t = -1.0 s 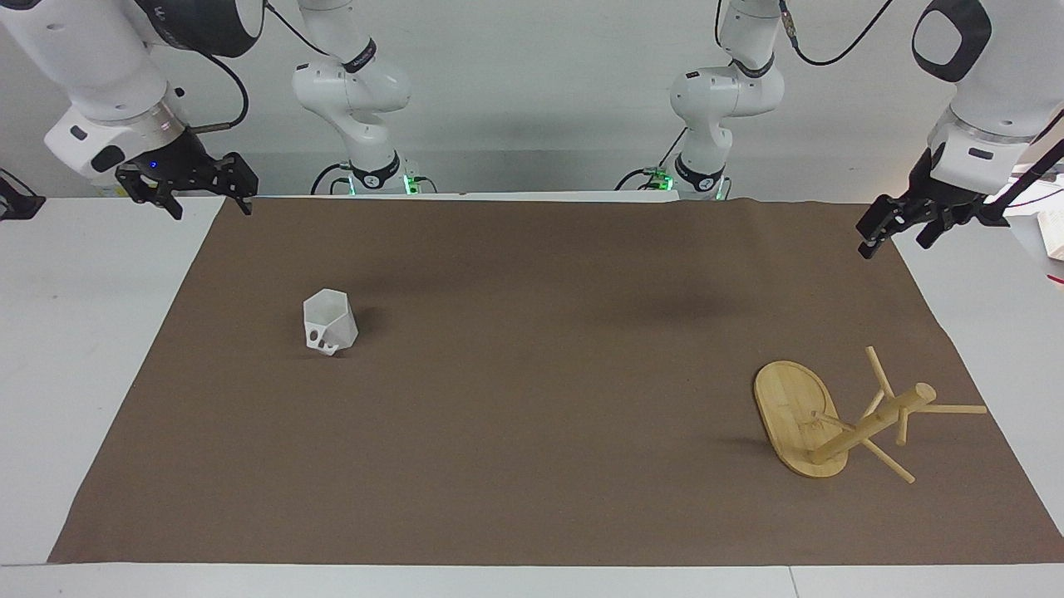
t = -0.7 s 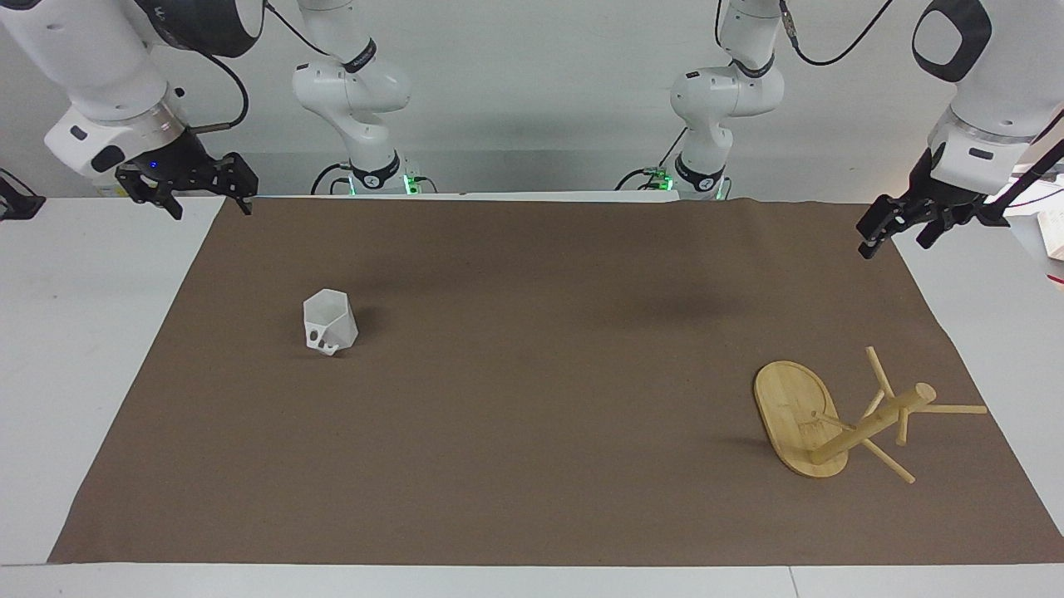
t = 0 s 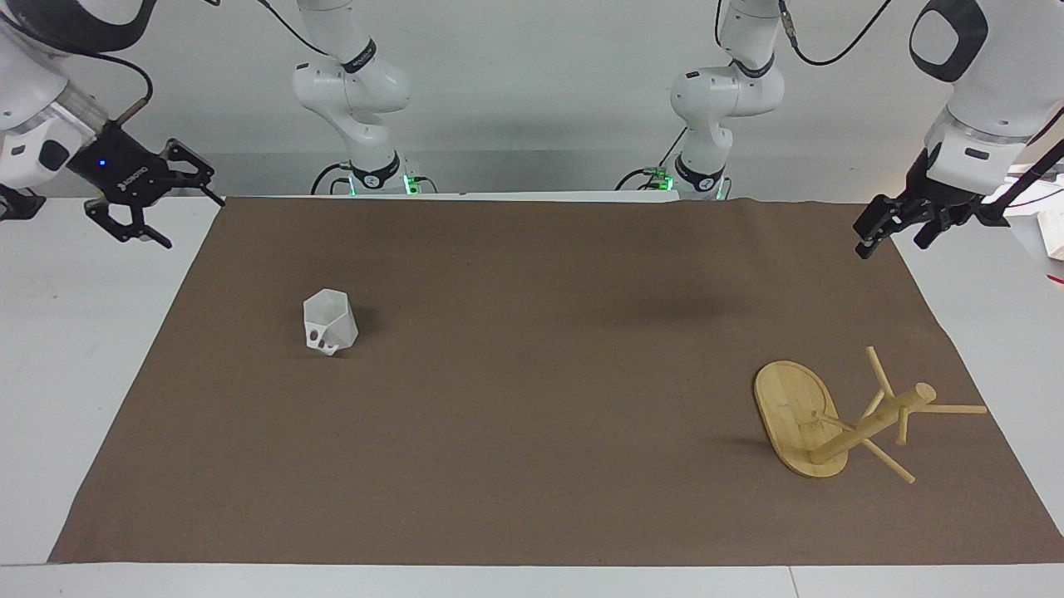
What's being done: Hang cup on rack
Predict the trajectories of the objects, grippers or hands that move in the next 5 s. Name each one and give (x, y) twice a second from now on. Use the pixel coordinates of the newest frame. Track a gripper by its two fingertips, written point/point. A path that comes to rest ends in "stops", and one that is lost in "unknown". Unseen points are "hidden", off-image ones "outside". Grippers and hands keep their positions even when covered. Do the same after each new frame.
white faceted cup: (329, 321) (329, 321) (329, 321) (330, 321) (333, 321) (347, 318) (389, 324) (472, 332) (544, 320) (582, 314) (582, 314)
robot's left gripper: (866, 253)/(920, 243) (851, 253)/(907, 245) (858, 253)/(913, 244) (859, 253)/(914, 244) (858, 253)/(913, 243) (859, 252)/(913, 243) (824, 261)/(880, 254) (672, 281)/(722, 275) (576, 318)/(625, 309) (578, 321)/(626, 310) (587, 314)/(622, 305)
robot's right gripper: (172, 243)/(221, 205) (229, 294)/(253, 249) (307, 336)/(321, 296) (315, 341)/(329, 302) (338, 340)/(349, 302) (353, 334)/(360, 303) (402, 341)/(406, 309) (496, 360)/(501, 324) (569, 343)/(576, 308) (584, 331)/(592, 297) (585, 331)/(593, 296)

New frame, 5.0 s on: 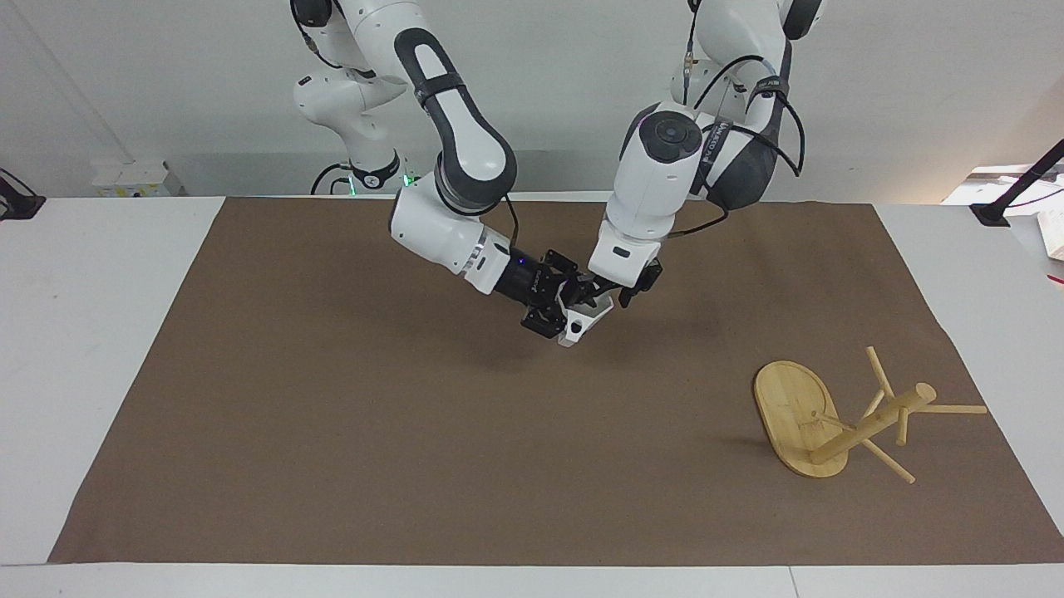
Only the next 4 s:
white faceted cup: (582, 314) (585, 311) (601, 317) (709, 338) (765, 371) (782, 396) (807, 404) (820, 435) (818, 434)
robot's left gripper: (588, 314)/(621, 305) (602, 311)/(608, 310) (616, 312)/(620, 311) (721, 318)/(724, 317) (784, 361)/(786, 360) (796, 385)/(798, 384) (822, 389)/(824, 387) (832, 391)/(847, 375) (854, 279)/(898, 263)
robot's right gripper: (585, 331)/(593, 296) (588, 329)/(596, 294) (580, 334)/(591, 291) (506, 349)/(519, 303) (357, 362)/(376, 314) (275, 307)/(311, 262) (197, 207)/(261, 191) (174, 184)/(236, 183) (180, 193)/(240, 195)

